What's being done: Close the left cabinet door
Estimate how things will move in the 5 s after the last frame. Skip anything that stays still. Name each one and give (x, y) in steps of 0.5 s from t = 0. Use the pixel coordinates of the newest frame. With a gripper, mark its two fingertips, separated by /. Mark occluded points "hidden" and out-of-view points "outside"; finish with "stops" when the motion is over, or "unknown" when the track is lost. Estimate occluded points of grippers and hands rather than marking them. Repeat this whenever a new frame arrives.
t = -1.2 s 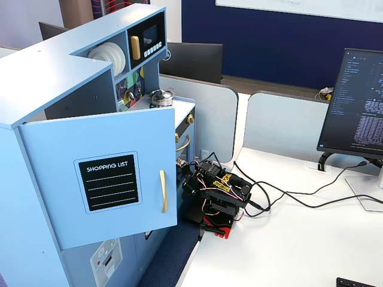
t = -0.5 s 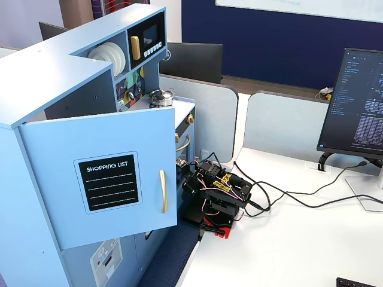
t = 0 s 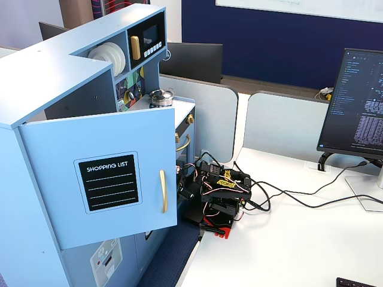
light blue cabinet door with shopping list: (105, 175) (105, 175) (105, 175) (105, 175) (105, 175) (105, 175) (105, 175) (102, 169) (90, 159) (81, 155) (78, 154)
black robot gripper: (174, 202)/(177, 207) (172, 194)/(175, 200) (172, 187)/(175, 193) (187, 188)/(192, 194) (203, 203)/(209, 210) (196, 217)/(202, 224) (177, 226)/(184, 233) (154, 216)/(165, 222) (123, 188)/(128, 196) (109, 164)/(112, 173) (118, 158)/(121, 166)

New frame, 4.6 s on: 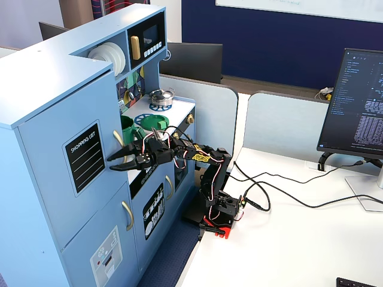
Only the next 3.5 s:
black robot gripper: (107, 160)/(109, 168) (121, 157)/(123, 165) (135, 155)/(137, 162) (157, 165)/(158, 171) (171, 176)/(171, 181) (178, 188)/(179, 193) (181, 193)/(182, 198) (181, 194)/(181, 199)

